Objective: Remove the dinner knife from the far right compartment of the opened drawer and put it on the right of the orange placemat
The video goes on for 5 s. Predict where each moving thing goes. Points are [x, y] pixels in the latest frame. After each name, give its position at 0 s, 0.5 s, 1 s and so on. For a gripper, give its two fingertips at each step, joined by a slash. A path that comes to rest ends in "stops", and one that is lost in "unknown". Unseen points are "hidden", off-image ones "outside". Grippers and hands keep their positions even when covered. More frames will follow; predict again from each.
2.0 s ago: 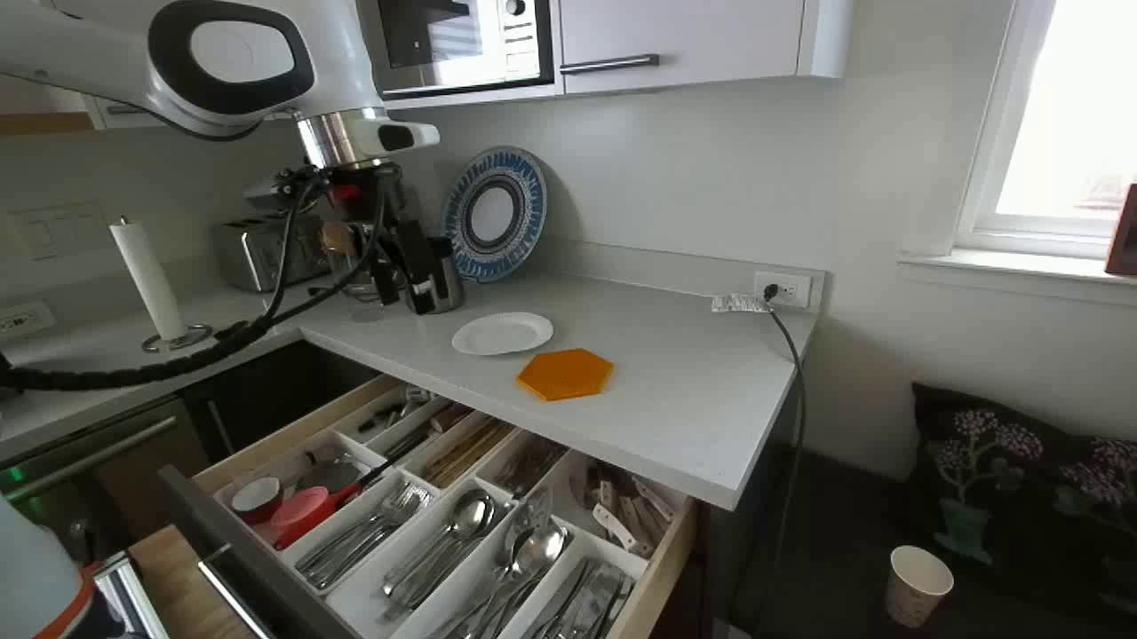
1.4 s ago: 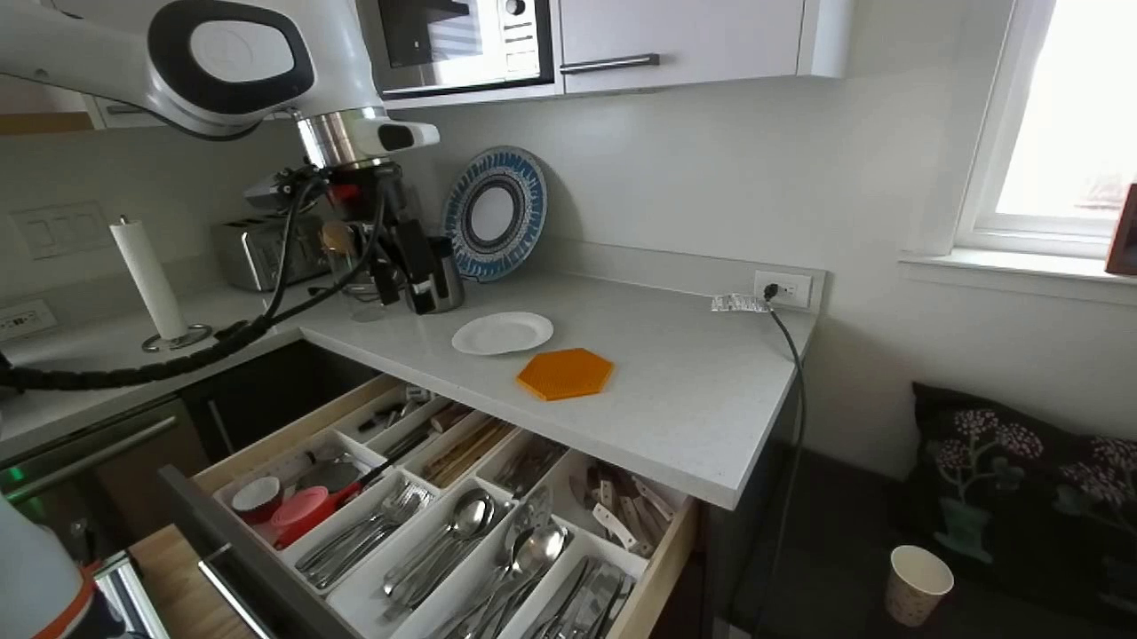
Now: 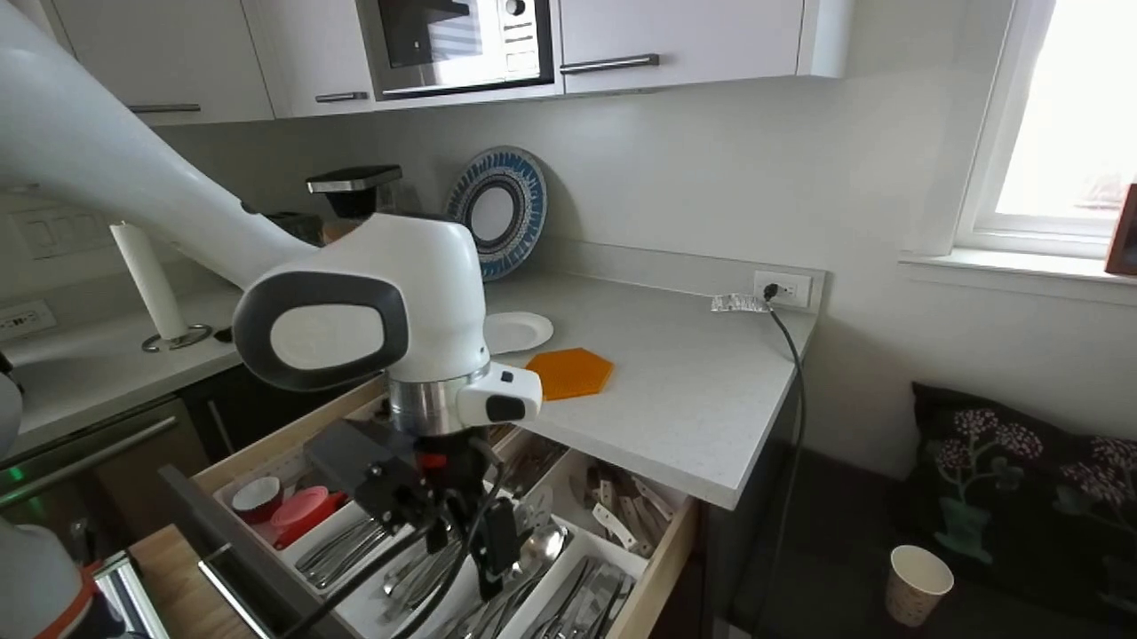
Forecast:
gripper: [492, 592]/[440, 551] [505, 606]/[453, 566] [513, 624]/[455, 589] outside/[484, 615] outside/[524, 628] outside outside outside outside outside outside

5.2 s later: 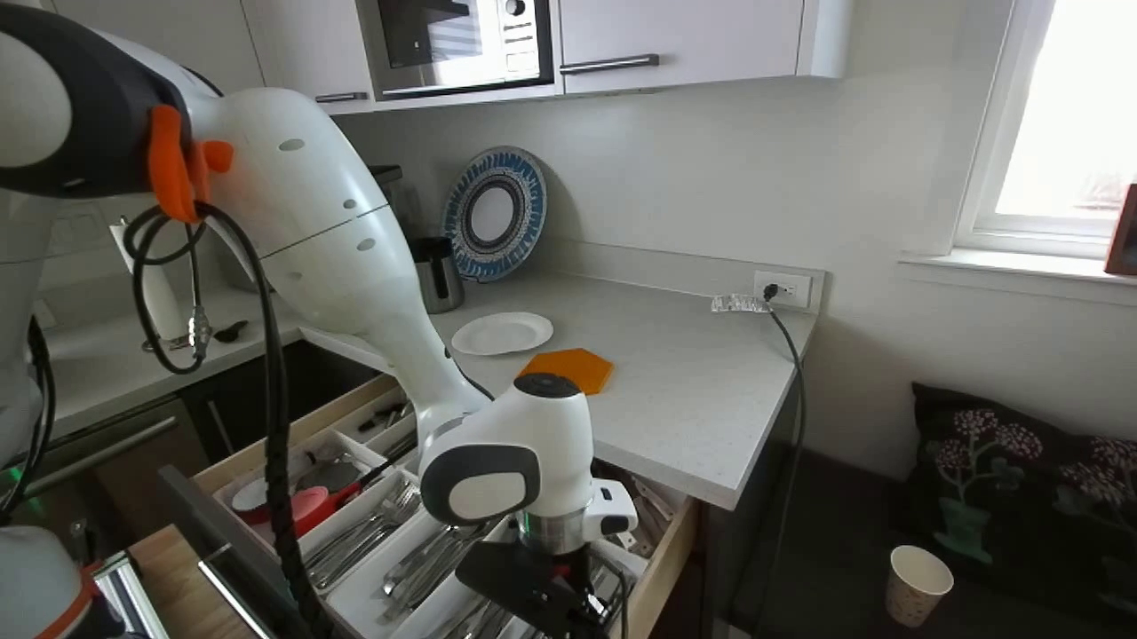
silver dinner knife: hidden hidden hidden [521, 591] [482, 524] [454, 444] [464, 396] [481, 367] [532, 368] [584, 376] [607, 384]
gripper: outside [568, 634]/[561, 630] [560, 613]/[551, 610] [534, 586]/[525, 586] [492, 533]/[482, 533] [450, 437]/[441, 437] [471, 373]/[464, 372] [476, 373]/[469, 372] [540, 366]/[534, 366] [592, 386]/[587, 386] [606, 392]/[601, 392]

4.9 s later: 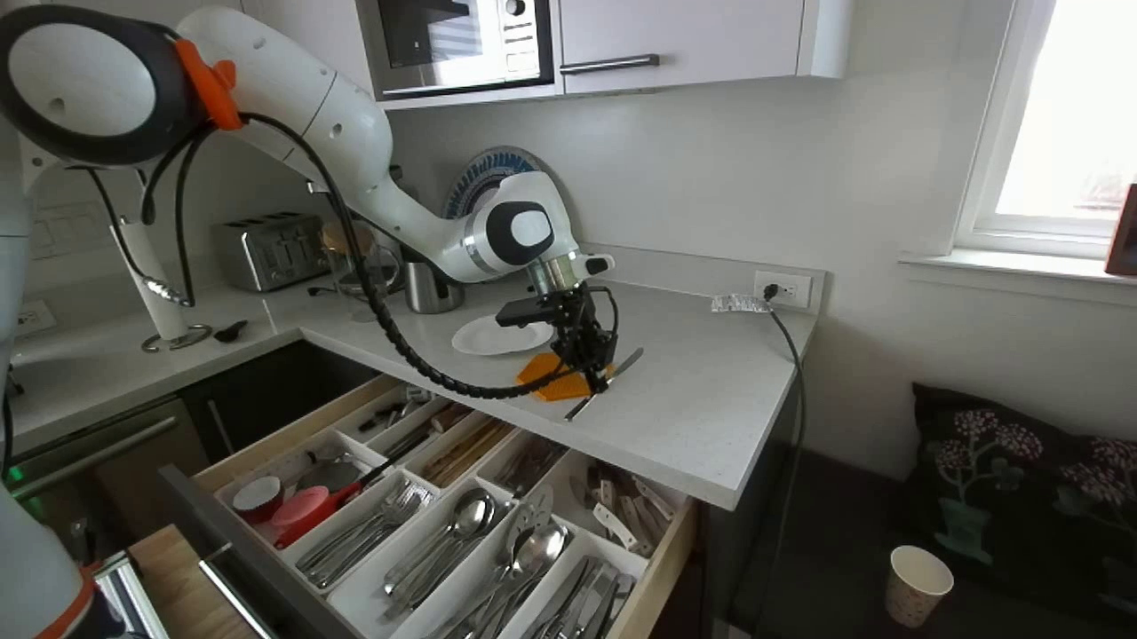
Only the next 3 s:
gripper: [605, 390]/[600, 390] [609, 396]/[604, 396] [610, 395]/[605, 395] [614, 400]/[609, 400] [616, 402]/[610, 402] [630, 400]/[608, 399] [636, 370]/[595, 370]

